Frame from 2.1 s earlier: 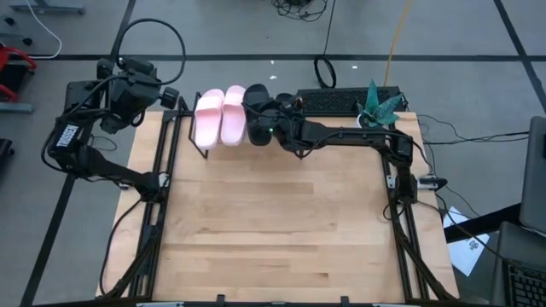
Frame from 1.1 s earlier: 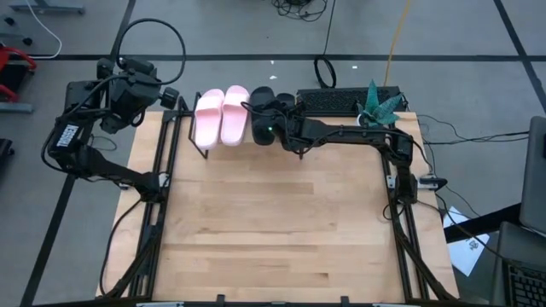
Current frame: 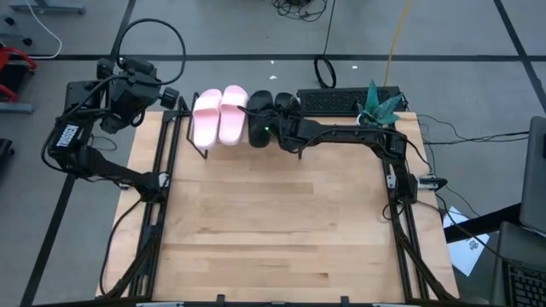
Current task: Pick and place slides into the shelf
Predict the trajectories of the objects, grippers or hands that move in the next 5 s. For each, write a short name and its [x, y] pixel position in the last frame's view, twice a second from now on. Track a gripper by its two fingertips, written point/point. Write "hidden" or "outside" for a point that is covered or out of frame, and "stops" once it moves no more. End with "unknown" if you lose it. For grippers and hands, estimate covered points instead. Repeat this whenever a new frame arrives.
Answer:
robot's left gripper: [150, 66]/[157, 69] [150, 66]/[157, 69] [150, 66]/[157, 69] [150, 66]/[157, 69] [150, 66]/[157, 69] [150, 66]/[157, 69] [158, 72]/[164, 75] [187, 112]/[190, 117] [194, 152]/[197, 157] [190, 190]/[191, 196] [191, 181]/[192, 185]
robot's right gripper: [267, 108]/[269, 107] [264, 111]/[269, 107] [263, 112]/[270, 107] [262, 113]/[271, 106] [262, 110]/[272, 102] [261, 113]/[270, 105] [257, 114]/[267, 105] [275, 120]/[285, 108] [311, 144]/[320, 135] [340, 161]/[343, 150] [338, 157]/[343, 147]

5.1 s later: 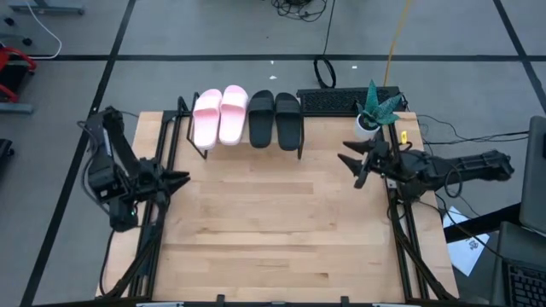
robot's left gripper: [190, 176]/[192, 180] [190, 167]/[191, 171] [199, 169]/[201, 173] [206, 170]/[208, 174] [217, 177]/[219, 180] [207, 167]/[209, 171] [208, 171]/[211, 174] [202, 165]/[205, 168] stops
robot's right gripper: [338, 155]/[343, 144] [337, 149]/[340, 138] [338, 144]/[341, 134] [335, 151]/[337, 142] [329, 156]/[332, 147] [340, 154]/[344, 145] stops

